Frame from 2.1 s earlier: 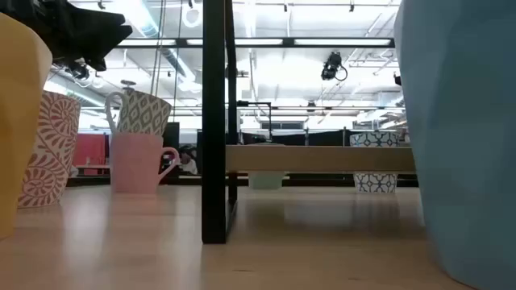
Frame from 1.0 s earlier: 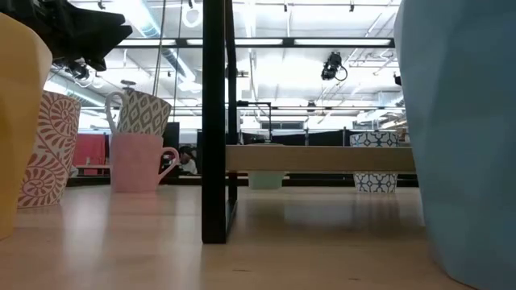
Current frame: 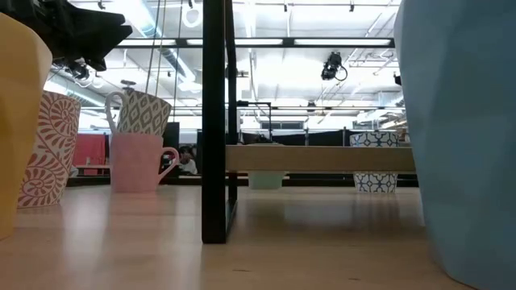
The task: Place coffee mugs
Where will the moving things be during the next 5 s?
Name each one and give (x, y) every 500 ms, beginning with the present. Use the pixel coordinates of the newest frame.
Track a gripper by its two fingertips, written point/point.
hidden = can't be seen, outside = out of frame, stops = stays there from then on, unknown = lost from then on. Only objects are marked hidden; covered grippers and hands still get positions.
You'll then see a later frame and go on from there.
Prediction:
navy and white patterned mug: (375, 162) (375, 162) (375, 162) (375, 162) (375, 162) (375, 162) (375, 162) (373, 162) (368, 162) (394, 124) (419, 87)
robot's right gripper: (398, 72)/(393, 78) (397, 53)/(392, 63) (401, 26)/(392, 48) (375, 18)/(376, 34) (354, 70)/(356, 74) (354, 119)/(351, 121) (362, 139)/(357, 141) (361, 140)/(360, 140) (360, 139)/(360, 139) (371, 112)/(371, 112) (403, 66)/(403, 66)

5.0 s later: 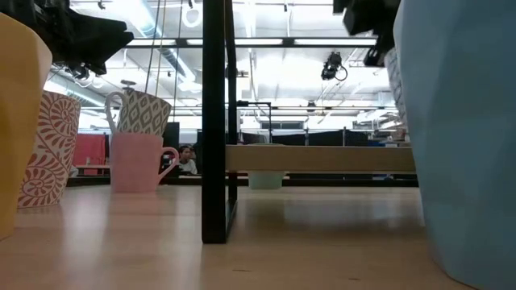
robot's right gripper: (403, 66)/(403, 66) (462, 49)/(462, 49) (499, 78)/(499, 78) (501, 84)/(499, 85) (506, 83)/(494, 88) (510, 81)/(491, 90) (510, 81)/(491, 90) (464, 21)/(448, 34) outside outside outside

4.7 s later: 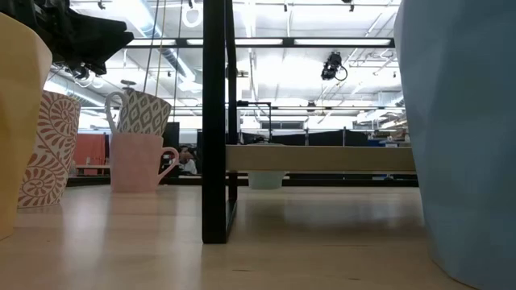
plain blue mug: (466, 139) (466, 139) (466, 139) (466, 139) (466, 139) (466, 139) (472, 137) (481, 135) stops
robot's right gripper: outside outside outside outside outside outside outside outside outside (331, 13)/(331, 15) (342, 81)/(343, 82)

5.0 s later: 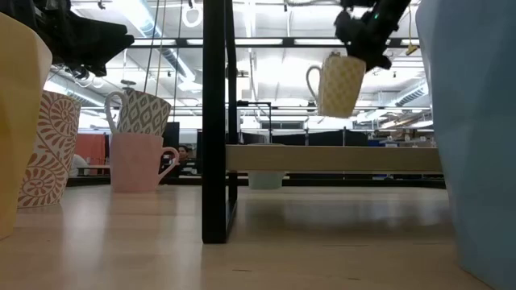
yellow dotted mug: (339, 86) (343, 120) (345, 146) (345, 158) (348, 163) stops
robot's right gripper: (342, 81)/(343, 82) (341, 126)/(343, 127) (350, 134)/(352, 134) (351, 147)/(352, 147) (352, 150)/(355, 150) (349, 150)/(357, 151) (346, 144)/(356, 144) (335, 116)/(337, 117) (337, 112)/(328, 113) (331, 114)/(321, 114) (337, 143)/(327, 143)

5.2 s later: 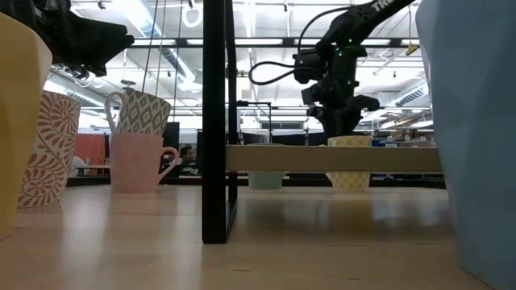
yellow dotted mug: (348, 164) (354, 159) (362, 117) (388, 65) (424, 64) (449, 92) (460, 103) stops
robot's right gripper: (337, 145)/(329, 145) (339, 143)/(339, 143) (354, 102)/(354, 103) (381, 50)/(382, 51) (426, 60)/(426, 60) (444, 87)/(444, 87) (451, 89)/(451, 90) (452, 89)/(452, 90) (449, 89)/(450, 92) (448, 87)/(450, 94) (447, 85)/(448, 92)

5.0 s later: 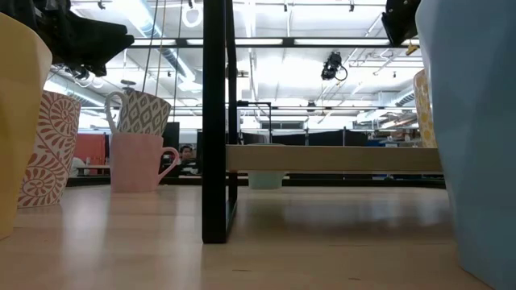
plain blue mug: (481, 135) (481, 135) (481, 135) (480, 135) (480, 135) (479, 135) (479, 135) (482, 134) (496, 116) (506, 72) hidden
robot's right gripper: (447, 85)/(448, 92) outside/(396, 12) outside outside outside outside/(503, 71) outside outside outside outside outside

